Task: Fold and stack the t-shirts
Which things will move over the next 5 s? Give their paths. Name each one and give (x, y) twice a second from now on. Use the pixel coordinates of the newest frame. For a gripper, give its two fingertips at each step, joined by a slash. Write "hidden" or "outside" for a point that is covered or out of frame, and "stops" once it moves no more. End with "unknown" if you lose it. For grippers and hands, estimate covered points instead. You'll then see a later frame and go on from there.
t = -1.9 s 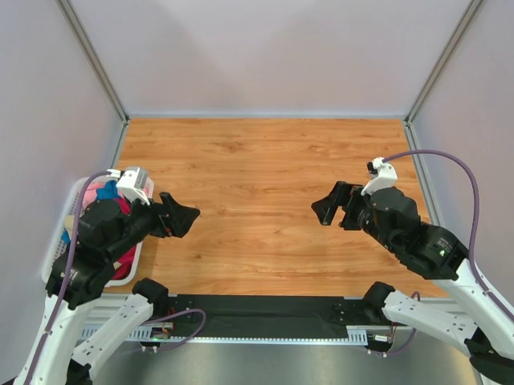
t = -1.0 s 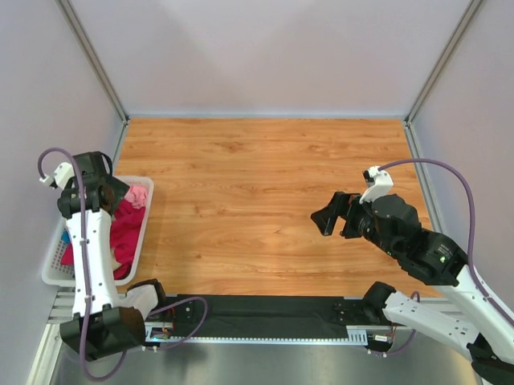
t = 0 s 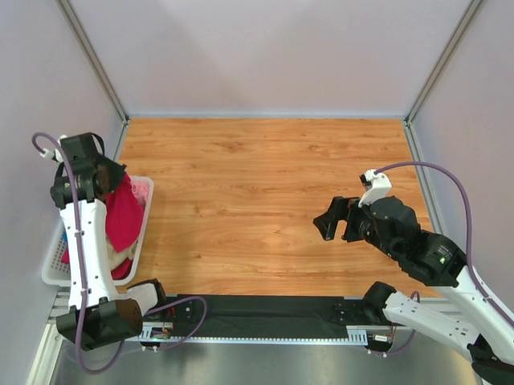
red t-shirt: (113, 225) (170, 159) (243, 209) (269, 231) (272, 233) (274, 229) (284, 205) (289, 216) (283, 223) stops
beige t-shirt: (103, 247) (108, 261) stops
robot's left gripper: (123, 173)/(123, 173) (139, 101)/(139, 101) (260, 207)/(260, 207) (227, 197)/(243, 197) (220, 228)/(236, 224) (243, 224)/(243, 224) (218, 164)/(218, 164) (216, 207)/(216, 207) (208, 218)/(210, 217) (256, 214)/(265, 219) (281, 231)/(290, 238)
robot's right gripper: (315, 220)/(343, 216) (322, 216)/(350, 214) (318, 219)/(345, 220) (301, 222)/(328, 220) (284, 218)/(301, 218) (303, 221)/(303, 221) (353, 171)/(353, 171) (342, 206)/(342, 206) (316, 205)/(316, 205) (318, 189)/(329, 192) (336, 202)/(346, 207)

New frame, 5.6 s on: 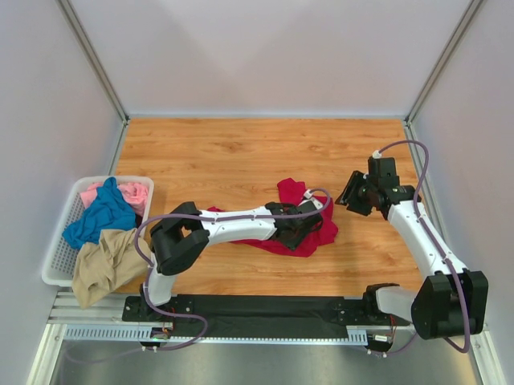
red t-shirt: (281, 224) (280, 222) (278, 220) (273, 210) (278, 189) (289, 202) (293, 213) (293, 213) (293, 213) (294, 211) (299, 206)
robot's left gripper: (283, 236)/(292, 243) (274, 230)/(274, 230) (215, 202)/(215, 202) (204, 197)/(204, 197) (166, 146)/(166, 146) (188, 237)/(188, 237) (199, 234)/(199, 234) stops
robot's right gripper: (337, 202)/(347, 207) (336, 204)/(345, 209) (328, 202)/(337, 208) (332, 203)/(332, 203) (398, 145)/(398, 145) (362, 231)/(371, 236) (324, 195)/(333, 197) (318, 201)/(327, 202) (318, 198)/(326, 199) (318, 195)/(325, 195) (324, 193)/(324, 193)

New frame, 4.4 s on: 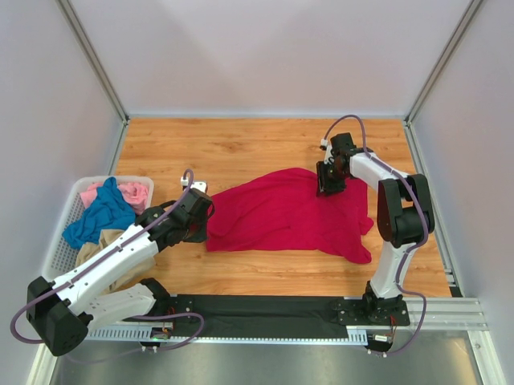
red t-shirt: (293, 213) (297, 207) (302, 199) (316, 197) (323, 217) (293, 222) (274, 203) (266, 188) (272, 175) (283, 167) (285, 189)
robot's left gripper: (203, 234)/(203, 234) (203, 234)/(203, 234) (197, 199)/(197, 199) (168, 157)/(168, 157) (165, 156)/(165, 156) (200, 132)/(200, 132) (199, 135)/(199, 135) (191, 126)/(191, 126) (178, 115)/(178, 115) (142, 107)/(142, 107) (156, 128)/(156, 128)
robot's right gripper: (318, 195)/(325, 195) (321, 196)/(321, 196) (350, 160)/(350, 160) (449, 134)/(449, 134) outside (374, 100)/(374, 100) (331, 124)/(331, 124) (338, 122)/(338, 122) (367, 104)/(367, 104) (432, 109)/(432, 109) (435, 124)/(435, 124)

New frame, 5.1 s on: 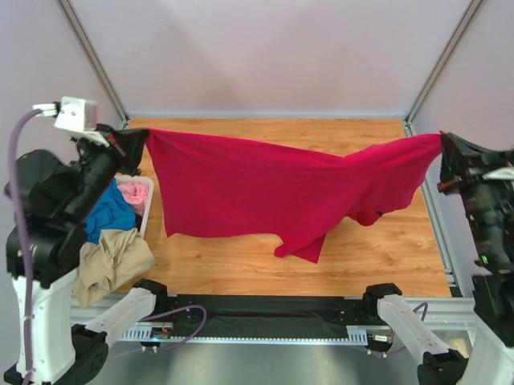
red t-shirt: (284, 188) (312, 220) (286, 236) (265, 210) (262, 202) (262, 207) (262, 212) stops
robot's left gripper: (147, 128)/(147, 128) (110, 143)/(110, 143) (181, 141)/(181, 141) (183, 147)/(183, 147) (179, 138)/(179, 138) (180, 148)/(180, 148) (178, 157)/(178, 157) (173, 165)/(175, 166) (180, 159)/(188, 160) (188, 171)/(196, 171) (180, 176)/(188, 175)
robot's right gripper: (447, 130)/(447, 130) outside (377, 105)/(377, 105) (331, 125)/(331, 125) (330, 124)/(330, 124) (333, 138)/(333, 138) (333, 172)/(333, 172) (330, 186)/(331, 186) (330, 187)/(335, 187) (313, 190)/(321, 190) (305, 193)/(311, 192)

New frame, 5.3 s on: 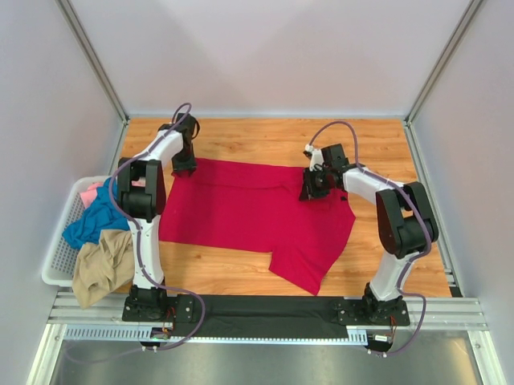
robot's left gripper: (182, 176)/(189, 175) (221, 171)/(229, 170) (261, 189)/(269, 188) (274, 195)/(281, 194) (279, 196)/(286, 196) (284, 196)/(285, 196) (285, 196)/(285, 196) (283, 192)/(283, 192) (281, 197)/(281, 197) (279, 203)/(279, 203) (269, 201)/(275, 201)
robot's right gripper: (300, 199)/(302, 198) (315, 199)/(322, 199) (330, 203)/(336, 206) (328, 210)/(333, 213) (328, 210)/(330, 211) (327, 211)/(331, 214) (327, 212)/(328, 212) (332, 209)/(332, 209) (332, 210)/(332, 210) (333, 218)/(333, 218) (345, 197)/(352, 202)

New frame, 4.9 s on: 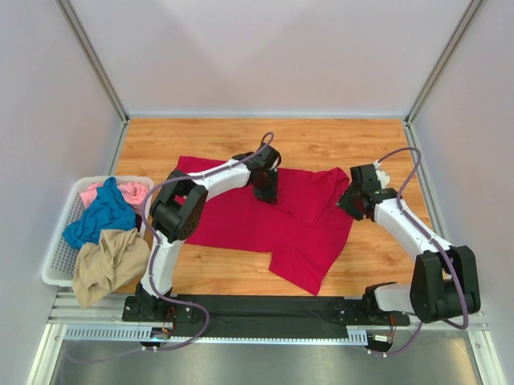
robot's left gripper: (272, 203)/(277, 203) (252, 172)/(258, 171) (234, 171)/(240, 170) (232, 170)/(239, 168) (229, 169)/(236, 167) (228, 169)/(234, 167) (228, 169)/(235, 166) (228, 169)/(235, 166) (230, 167)/(239, 163) (215, 155)/(226, 152) (223, 190)/(233, 188)
robot's right gripper: (340, 206)/(347, 211) (340, 179)/(346, 184) (338, 164)/(343, 167) (336, 170)/(340, 172) (347, 176)/(347, 176) (348, 175)/(348, 175) (349, 165)/(351, 168) (346, 168)/(349, 172) (353, 164)/(353, 164) (354, 157)/(358, 161) (349, 180)/(354, 184)

